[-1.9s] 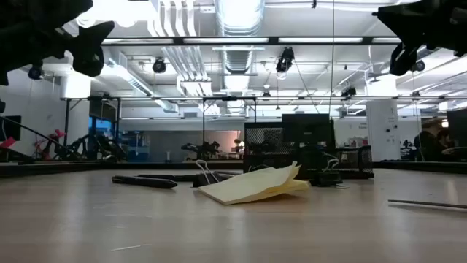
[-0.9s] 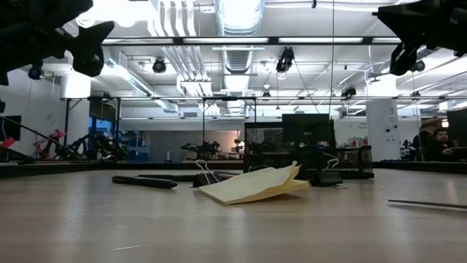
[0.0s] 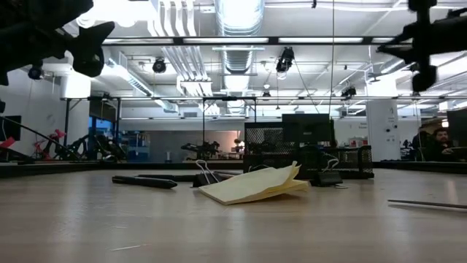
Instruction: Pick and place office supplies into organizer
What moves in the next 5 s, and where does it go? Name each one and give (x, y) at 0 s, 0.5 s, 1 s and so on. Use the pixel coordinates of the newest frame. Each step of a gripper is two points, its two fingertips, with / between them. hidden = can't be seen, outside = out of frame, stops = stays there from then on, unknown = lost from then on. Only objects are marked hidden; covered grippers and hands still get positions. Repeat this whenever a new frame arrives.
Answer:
yellow-handled scissors: (460, 206) (460, 206) (460, 206) (460, 206) (460, 206) (460, 206) (460, 203) (456, 202) (449, 204) (445, 205) (448, 202)
robot's right gripper: (378, 49)/(378, 49) (334, 45)/(334, 45) (374, 41)/(374, 41) outside outside outside outside outside (454, 137)/(432, 136) outside outside

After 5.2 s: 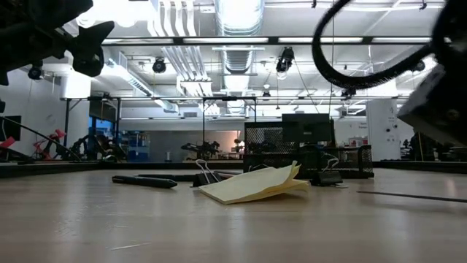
yellow-handled scissors: (451, 199) (447, 201) (447, 202) (446, 203) (445, 204) (374, 165) (284, 115) (219, 70) (245, 53) (255, 57) hidden
robot's right gripper: outside outside outside outside outside (375, 133)/(369, 128) (273, 86)/(269, 80) (251, 68)/(247, 64) (272, 52)/(269, 49) (230, 29)/(235, 33) outside

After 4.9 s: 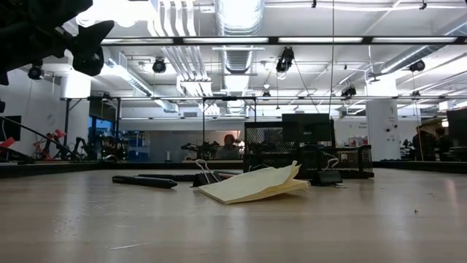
yellow-handled scissors: hidden hidden (237, 17) (242, 61) (257, 88) (268, 111) (261, 118) (253, 126) stops
robot's right gripper: outside outside outside (236, 28)/(231, 29) (248, 60)/(244, 62) (255, 82)/(249, 86) (251, 58)/(243, 66) outside (311, 50)/(310, 53) (357, 124)/(339, 114) (349, 172)/(334, 158)

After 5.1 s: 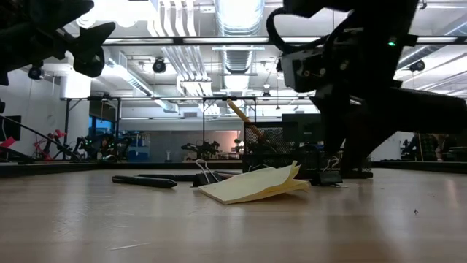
black binder clip: (328, 176) (326, 173) (324, 169) (303, 162) (282, 156) hidden hidden hidden hidden hidden hidden
black binder clip: (258, 173) (258, 173) (258, 173) (258, 173) (258, 173) (258, 173) (258, 173) (258, 173) (254, 151) (249, 123) (245, 101)
robot's right gripper: (343, 171)/(329, 159) (339, 177)/(329, 172) (326, 172)/(325, 172) (305, 109)/(305, 109) (276, 148)/(276, 148) (258, 121)/(257, 121) (262, 156)/(251, 151) (254, 166)/(245, 162) (254, 173)/(251, 172) (252, 157)/(252, 157) (241, 107)/(241, 107)

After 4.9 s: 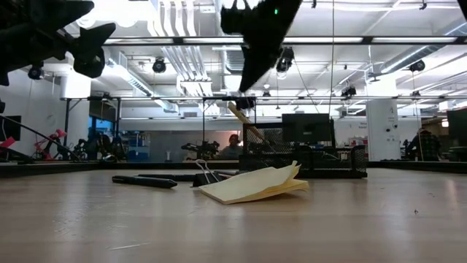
robot's left gripper: (113, 34)/(96, 19) (113, 34)/(96, 19) (113, 34)/(96, 18) (114, 35)/(96, 19) (112, 24)/(94, 8) stops
robot's right gripper: (241, 96)/(241, 96) (259, 132)/(259, 132) (272, 116)/(267, 115) (223, 150)/(242, 153) (228, 157)/(251, 155) (232, 173)/(255, 171) (240, 185)/(262, 181) (241, 184)/(261, 182) (235, 189)/(250, 188) (244, 180)/(248, 179) (249, 133)/(252, 132)

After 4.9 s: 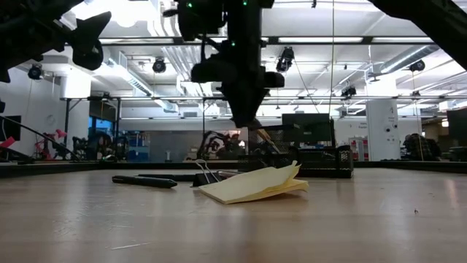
black binder clip: (207, 176) (207, 176) (207, 176) (207, 176) (207, 176) (207, 176) (207, 176) (208, 174) (218, 162) (246, 158) (274, 155)
robot's right gripper: (242, 130)/(245, 130) (265, 146)/(268, 144) (265, 140)/(270, 136) (223, 147)/(213, 142) (207, 153)/(195, 150) (208, 170)/(197, 168) (201, 166)/(197, 166) (206, 176)/(203, 175) (215, 133)/(215, 133) (271, 134)/(271, 134) (273, 145)/(273, 145)

